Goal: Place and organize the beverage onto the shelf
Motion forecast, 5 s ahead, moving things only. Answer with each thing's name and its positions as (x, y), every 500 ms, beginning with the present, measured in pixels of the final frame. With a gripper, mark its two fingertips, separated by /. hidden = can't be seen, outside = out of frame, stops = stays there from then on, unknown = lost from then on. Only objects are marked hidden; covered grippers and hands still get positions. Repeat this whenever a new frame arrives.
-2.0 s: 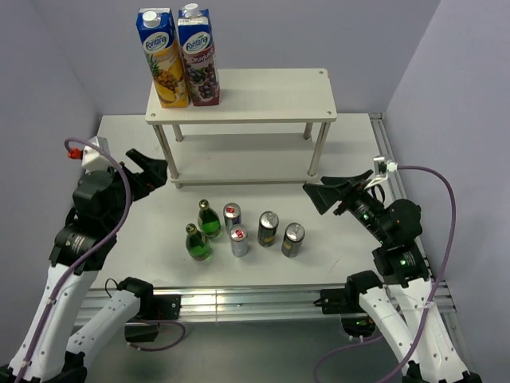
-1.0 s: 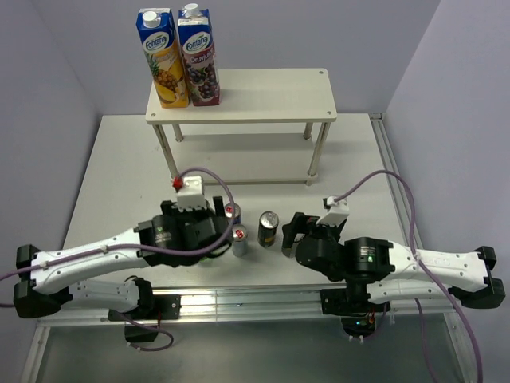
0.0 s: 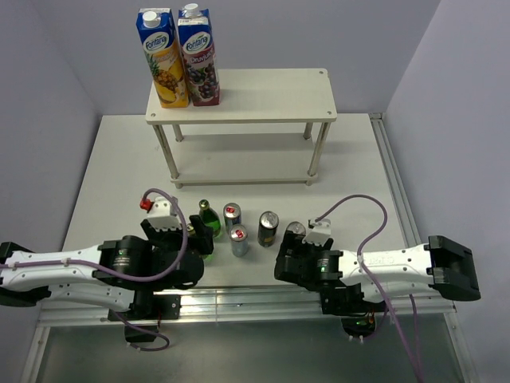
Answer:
black and yellow can: (293, 239) (294, 232) (296, 227) (299, 218) (296, 178) (307, 99) (302, 70) (306, 70) stops
robot's left gripper: (179, 230)/(210, 228) (166, 229)/(196, 226) (163, 229)/(193, 226) (164, 230)/(194, 228) (164, 231)/(194, 229) (165, 232)/(195, 230) (165, 232)/(195, 231) stops
robot's right gripper: (283, 245)/(309, 250) (284, 235)/(304, 238) (288, 234)/(305, 237) (286, 227)/(304, 231) (280, 188)/(300, 190) (301, 104)/(324, 108) (291, 85)/(312, 87) (294, 86)/(314, 89) (290, 87)/(321, 93) (295, 102)/(327, 107) (279, 159)/(311, 157)

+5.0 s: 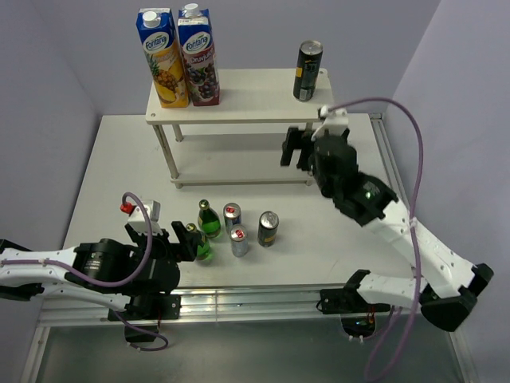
black and yellow can: (268, 229) (268, 229) (268, 229) (268, 227) (267, 222) (276, 146) (274, 94) (271, 72) (276, 73) stops
robot's right gripper: (284, 143)/(317, 143) (267, 237)/(292, 231) (254, 246)/(279, 241) (255, 233)/(281, 230) (255, 227)/(273, 225) (249, 170)/(272, 169) (261, 77)/(286, 78) (261, 80)/(283, 80) (262, 80)/(283, 80) (258, 87)/(290, 88) (253, 101)/(287, 101)

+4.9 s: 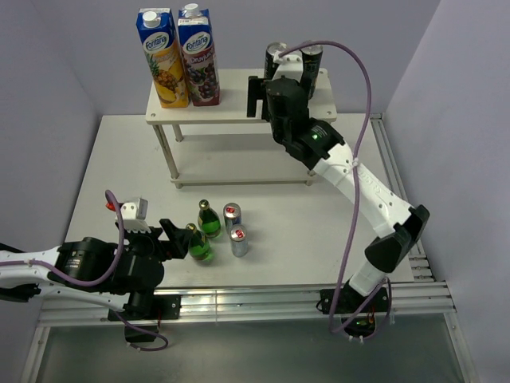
silver and blue can: (238, 240) (238, 240) (238, 240) (238, 240) (261, 218) (282, 172) (292, 151) stops
robot's right gripper: (255, 97)/(288, 97) (251, 215)/(280, 204) (232, 266)/(255, 251) (226, 241)/(246, 233) (246, 227)/(262, 223) (271, 171)/(287, 173) (282, 160)/(297, 162) (286, 150)/(301, 155) (284, 147)/(306, 154) (284, 149)/(310, 155) (246, 201)/(274, 201)

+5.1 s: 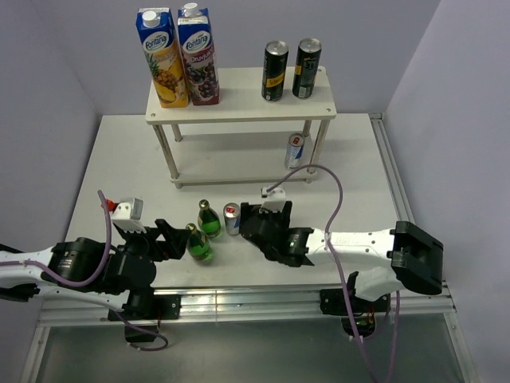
silver and blue can: (233, 219) (232, 218) (234, 212) (242, 204) (264, 183) (272, 157) (274, 153) stops
robot's left gripper: (161, 229)/(189, 230) (162, 229)/(190, 230) (162, 229)/(189, 230) (161, 229)/(189, 230) (161, 229)/(189, 230) (161, 229)/(189, 230) (161, 229)/(189, 230) (161, 229)/(189, 230) (169, 232)/(199, 235) (184, 252)/(215, 254) (184, 257)/(212, 252)
robot's right gripper: (245, 212)/(273, 211) (232, 230)/(258, 227) (228, 215)/(253, 213) (235, 205)/(250, 204) (255, 185)/(271, 186) (264, 155)/(280, 158) (269, 155)/(284, 158) (263, 153)/(288, 158) (249, 163)/(277, 167) (267, 205)/(296, 208) (276, 221)/(303, 223)

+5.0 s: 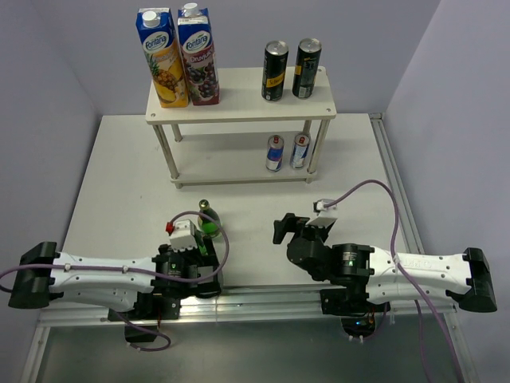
green glass bottle: (209, 219) (210, 216) (213, 211) (217, 207) stops
robot's left gripper: (184, 257)/(212, 252) (186, 237)/(212, 229) (191, 235)/(217, 228) (195, 227)/(215, 222) (188, 233)/(208, 226) (179, 224)/(200, 217) (170, 194)/(191, 187) (184, 172)/(204, 167) (186, 163)/(206, 158) (182, 160)/(201, 154) (183, 157)/(202, 151)
robot's right gripper: (276, 221)/(303, 223) (282, 222)/(309, 225) (287, 223)/(313, 226) stops

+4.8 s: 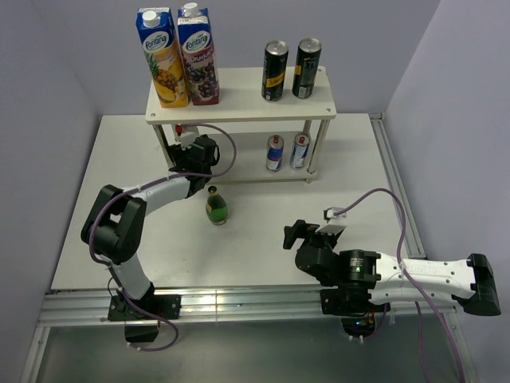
green glass bottle: (217, 207) (217, 207) (217, 207) (217, 207) (217, 207) (218, 209) (230, 219) (250, 236) (259, 246) (261, 243) (270, 226)
robot's left gripper: (182, 159)/(201, 152) (182, 157)/(202, 150) (183, 157)/(208, 148) (176, 158)/(201, 149) (170, 159)/(198, 148) (183, 192)/(210, 186) (197, 203)/(223, 200) (202, 209)/(228, 207) (236, 199)/(259, 210) (248, 235)/(267, 253) (241, 235)/(260, 253)

